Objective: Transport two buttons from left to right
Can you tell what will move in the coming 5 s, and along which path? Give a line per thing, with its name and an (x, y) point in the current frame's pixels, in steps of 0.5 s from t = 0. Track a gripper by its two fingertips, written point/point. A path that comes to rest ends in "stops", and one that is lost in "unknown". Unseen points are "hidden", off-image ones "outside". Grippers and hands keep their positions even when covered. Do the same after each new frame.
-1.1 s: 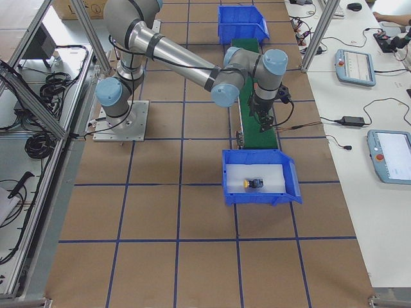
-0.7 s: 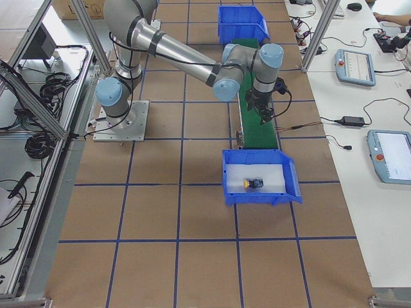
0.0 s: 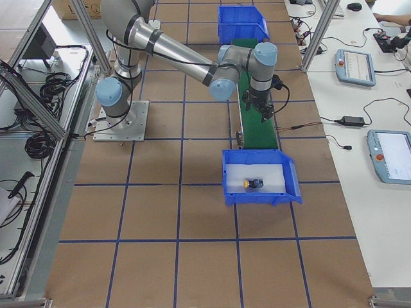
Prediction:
red push button: hidden (256, 101) (257, 102) (257, 103) hidden hidden hidden hidden (259, 112) (262, 112) (264, 112)
robot's right gripper: (249, 111)/(263, 122) (246, 105)/(261, 115) (246, 105)/(264, 111) (248, 109)/(267, 112) (250, 116)/(269, 118) (250, 117)/(269, 118) (250, 113)/(268, 114) (250, 111)/(268, 111) (250, 110)/(268, 111) (251, 112)/(265, 113) (255, 113)/(263, 114)

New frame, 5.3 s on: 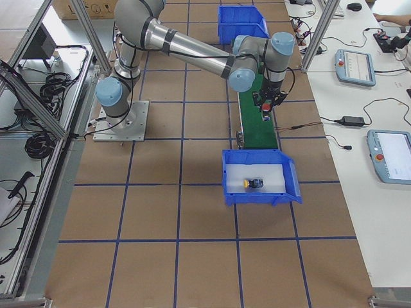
red push button: (266, 112) (261, 135) (257, 158) (253, 171) (251, 173) stops
robot's right gripper: (260, 111)/(269, 111) (259, 143)/(269, 145) (252, 168)/(261, 168) (247, 171)/(255, 171) (244, 174)/(253, 174) (242, 173)/(251, 173) (238, 169)/(257, 168) (232, 152)/(255, 154) (213, 117)/(238, 121) (215, 83)/(238, 90) (220, 57)/(238, 66)

